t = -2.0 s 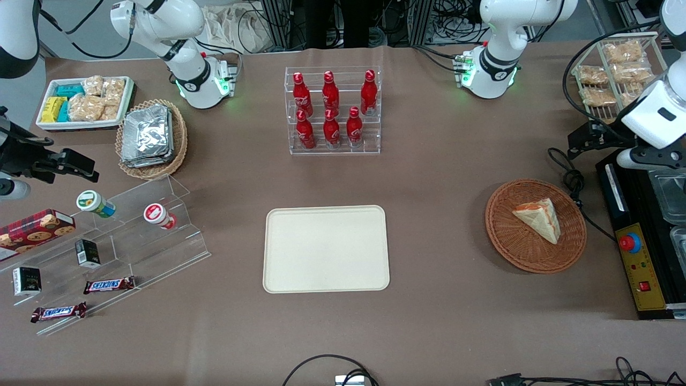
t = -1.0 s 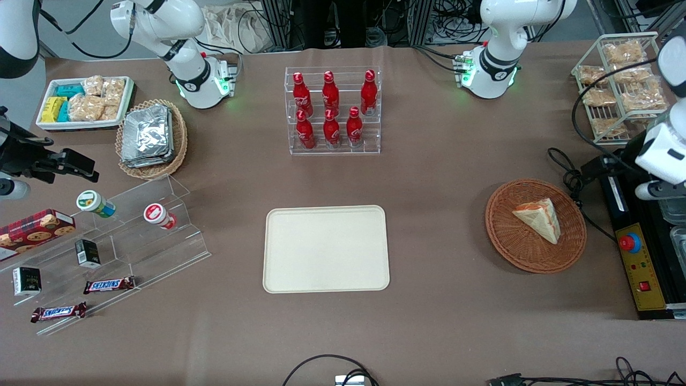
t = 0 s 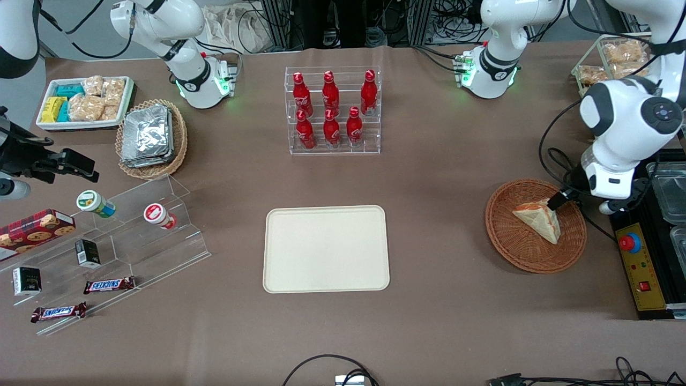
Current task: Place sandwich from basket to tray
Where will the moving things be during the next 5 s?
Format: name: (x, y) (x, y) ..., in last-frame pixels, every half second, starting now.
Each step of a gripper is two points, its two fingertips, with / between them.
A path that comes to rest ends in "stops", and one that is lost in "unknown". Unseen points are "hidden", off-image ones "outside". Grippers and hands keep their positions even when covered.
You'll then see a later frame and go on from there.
triangular sandwich: (540, 219) (540, 219) (540, 219) (539, 220) (538, 220) (531, 219) (517, 216) (502, 218) (463, 224) (422, 229) (389, 234)
gripper: (551, 207)/(573, 191) (540, 217)/(559, 201) (534, 223)/(552, 206) (535, 222)/(545, 213) (535, 220)/(540, 216) (533, 213)/(539, 211) (516, 210)/(522, 209) (503, 208)/(510, 207) (461, 213)/(469, 213) (419, 216)/(426, 216) (380, 224)/(387, 224)

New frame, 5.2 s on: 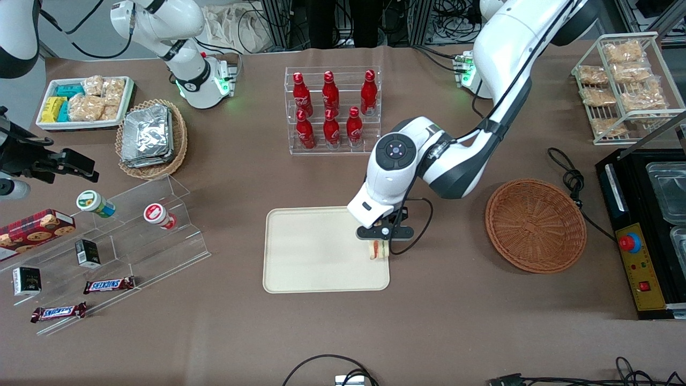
triangular sandwich: (378, 236) (369, 236) (362, 236) stops
gripper: (374, 226)/(380, 226) (366, 228)/(372, 229) (363, 231)/(369, 231) (357, 231)/(366, 232) (351, 232)/(371, 234) (350, 237)/(380, 236) (393, 251)/(427, 239) (462, 239)/(500, 225) (494, 225)/(534, 214) (536, 204)/(579, 196) (555, 185)/(600, 180)

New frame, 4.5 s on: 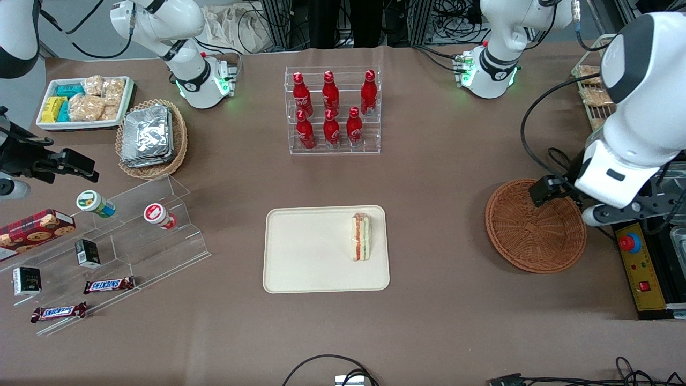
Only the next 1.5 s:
gripper: (537, 203)/(581, 195) (556, 185)/(601, 180) (573, 181)/(618, 178) (582, 170)/(629, 169)

